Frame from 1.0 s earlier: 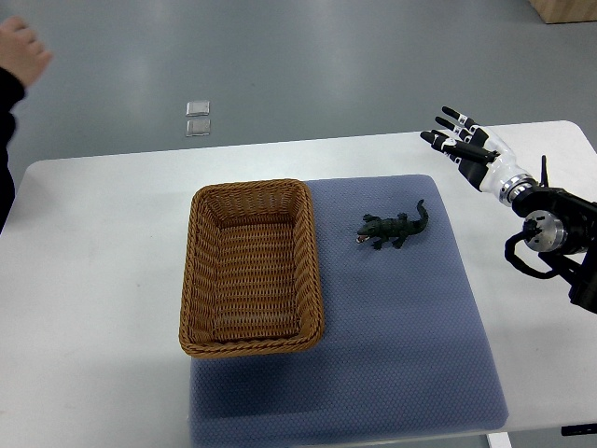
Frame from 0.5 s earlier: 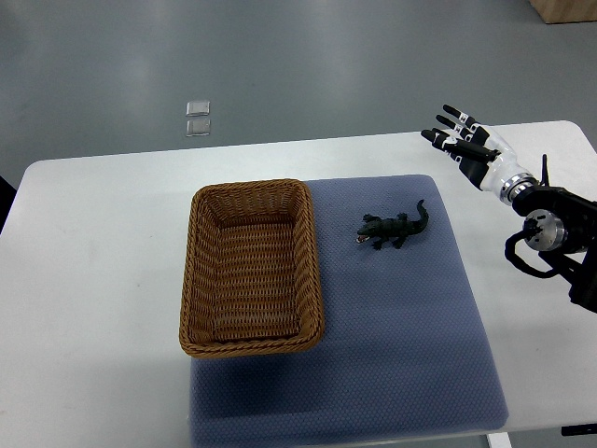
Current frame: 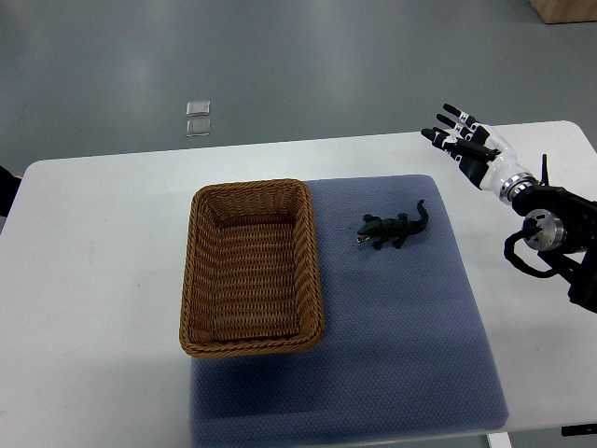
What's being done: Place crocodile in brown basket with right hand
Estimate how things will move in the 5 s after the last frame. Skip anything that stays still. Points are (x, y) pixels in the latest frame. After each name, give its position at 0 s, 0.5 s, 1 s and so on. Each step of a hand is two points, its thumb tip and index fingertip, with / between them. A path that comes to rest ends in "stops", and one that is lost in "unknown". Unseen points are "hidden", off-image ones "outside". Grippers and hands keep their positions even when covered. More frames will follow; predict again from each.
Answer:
right five-fingered robot hand: (423, 132)/(444, 106) (427, 131)/(451, 105) (427, 131)/(450, 105) (406, 152)/(418, 108) (395, 185)/(380, 134) (400, 217)/(353, 172) (413, 228)/(358, 191) (408, 244)/(353, 209) (410, 244)/(362, 217) (411, 238)/(369, 217) (411, 230)/(372, 213)

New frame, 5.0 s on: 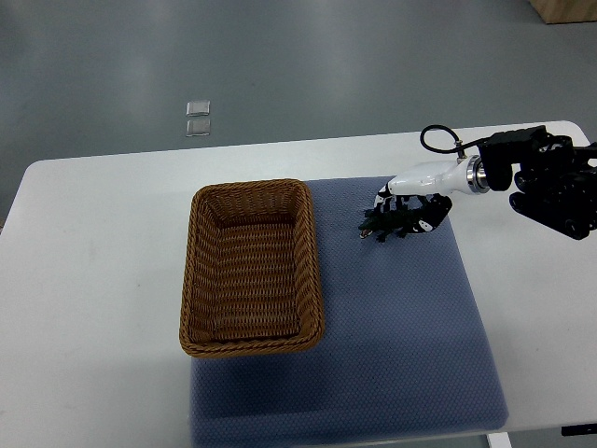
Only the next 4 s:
dark green toy crocodile: (394, 219) (355, 195) (316, 171) (270, 217) (214, 259) (229, 281) (244, 304) (247, 308) (247, 308)
right five-fingered robot hand: (411, 230)/(372, 213) (374, 207)/(335, 186) (337, 184)/(298, 159) (302, 225)/(251, 204) (248, 266)/(191, 245) (255, 235)/(196, 194) (262, 204)/(201, 143) (351, 115)/(353, 59) (410, 109)/(436, 75)

